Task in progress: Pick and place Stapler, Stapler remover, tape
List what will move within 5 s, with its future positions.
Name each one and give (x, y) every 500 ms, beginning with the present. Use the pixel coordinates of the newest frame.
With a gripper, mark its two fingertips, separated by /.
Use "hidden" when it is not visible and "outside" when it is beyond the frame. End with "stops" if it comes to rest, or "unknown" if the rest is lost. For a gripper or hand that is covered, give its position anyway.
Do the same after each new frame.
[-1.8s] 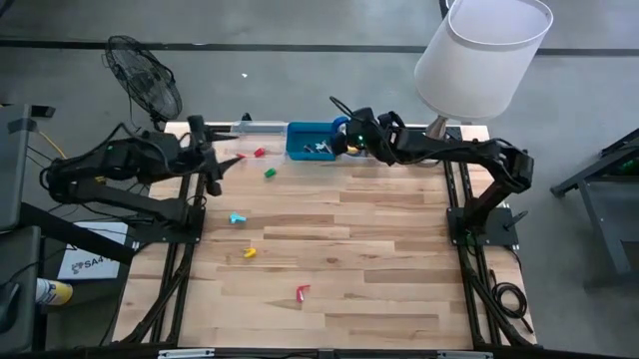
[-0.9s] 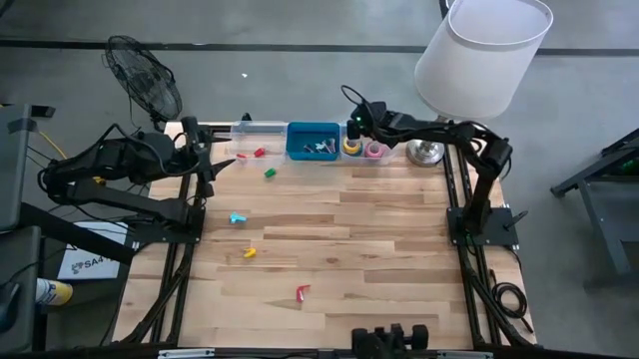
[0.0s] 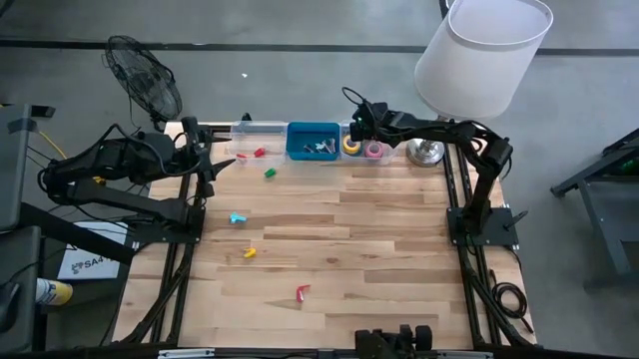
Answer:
robot's left gripper: (231, 139)/(235, 158) (231, 139)/(235, 158) (228, 142)/(232, 160) (220, 153)/(225, 170) (224, 190)/(228, 204) (230, 204)/(232, 218) (243, 209)/(240, 223) (239, 216)/(235, 229) (237, 221)/(235, 227) (246, 222)/(244, 227) (264, 216)/(263, 221)
robot's right gripper: (371, 128)/(380, 127) (363, 133)/(374, 132) (347, 135)/(357, 131) (334, 162)/(342, 154) (333, 198)/(339, 187) (334, 214)/(338, 202) stops

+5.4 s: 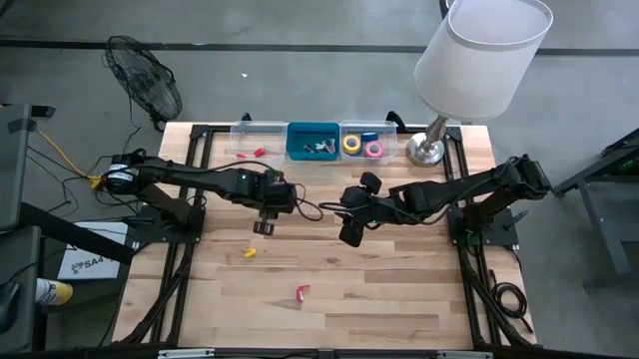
robot's left gripper: (280, 201)/(278, 207) (285, 176)/(285, 182) (290, 152)/(290, 158) (305, 142)/(305, 147) (303, 136)/(303, 141) (304, 140)/(304, 145) (305, 138)/(304, 143) (304, 138)/(304, 146) (302, 141)/(302, 152) (303, 148)/(301, 159) (307, 163)/(306, 175)
robot's right gripper: (335, 213)/(340, 201) (335, 213)/(340, 201) (336, 210)/(341, 198) (326, 199)/(331, 187) (322, 197)/(326, 185) (318, 199)/(322, 188) (346, 189)/(351, 181) (355, 192)/(360, 183) (359, 197)/(364, 188) (374, 210)/(375, 200) (389, 214)/(388, 204)

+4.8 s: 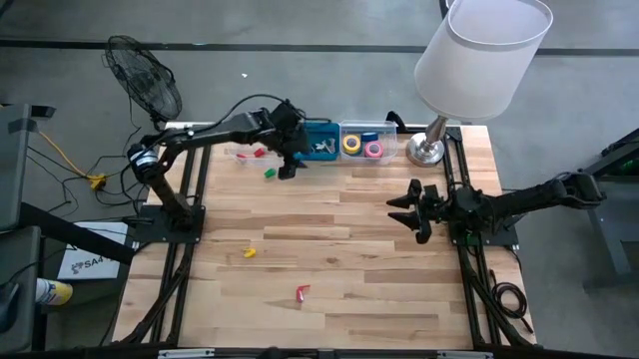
robot's left gripper: (308, 155)/(306, 166) (300, 176)/(299, 189) (284, 209)/(285, 223) (277, 244)/(275, 258) (286, 275)/(276, 286) (293, 282)/(278, 290) (300, 282)/(286, 292) (306, 285)/(292, 294) (310, 287)/(296, 295) (306, 291)/(297, 296) (301, 293)/(298, 295)
robot's right gripper: (386, 214)/(385, 204) (396, 219)/(394, 208) (401, 225)/(398, 214) stops

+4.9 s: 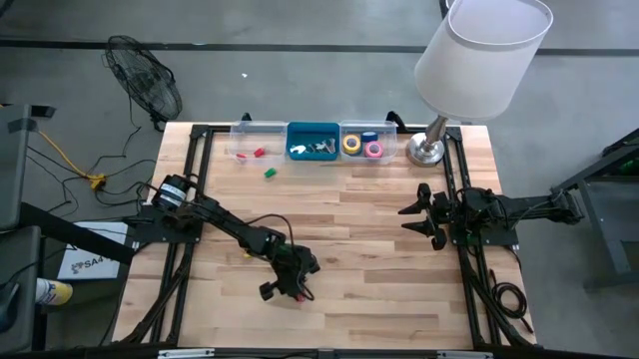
red mini stapler: (302, 293) hidden hidden hidden hidden hidden hidden hidden hidden hidden (238, 152)
robot's left gripper: (302, 293)/(298, 295) (311, 268)/(309, 271) (306, 198)/(307, 201) (287, 157)/(289, 160) (280, 141)/(282, 144) (256, 137)/(257, 140) (250, 139)/(251, 142) (245, 139)/(249, 147) (242, 147)/(245, 156) (240, 170)/(243, 179) (244, 193)/(247, 204)

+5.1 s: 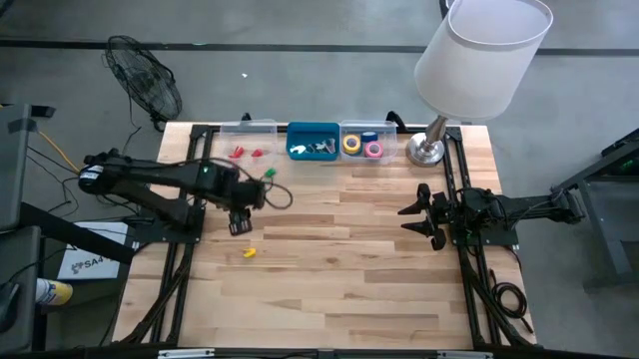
robot's left gripper: (244, 198)/(247, 210) (244, 228)/(247, 238) (246, 240)/(249, 250) (250, 244)/(252, 256) (250, 243)/(252, 259) (250, 245)/(252, 259) (249, 248)/(251, 256) (251, 248)/(252, 251) (266, 235)/(268, 238) (282, 201)/(283, 205) (275, 158)/(276, 161)

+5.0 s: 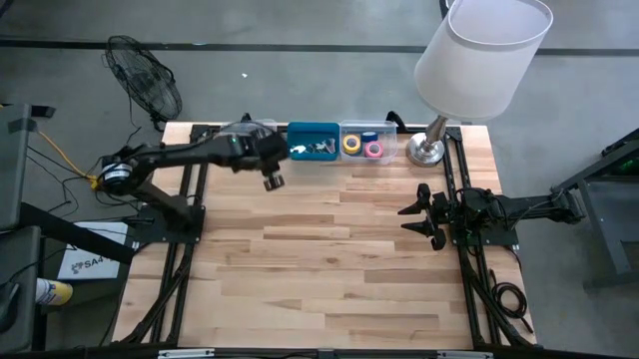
robot's left gripper: (275, 158)/(276, 161) (254, 135)/(256, 138) (246, 137)/(248, 139) (247, 141)/(250, 144) (246, 140)/(253, 149) (252, 137)/(257, 148) (265, 155)/(267, 167) (263, 157)/(268, 169) (260, 167)/(267, 177) stops

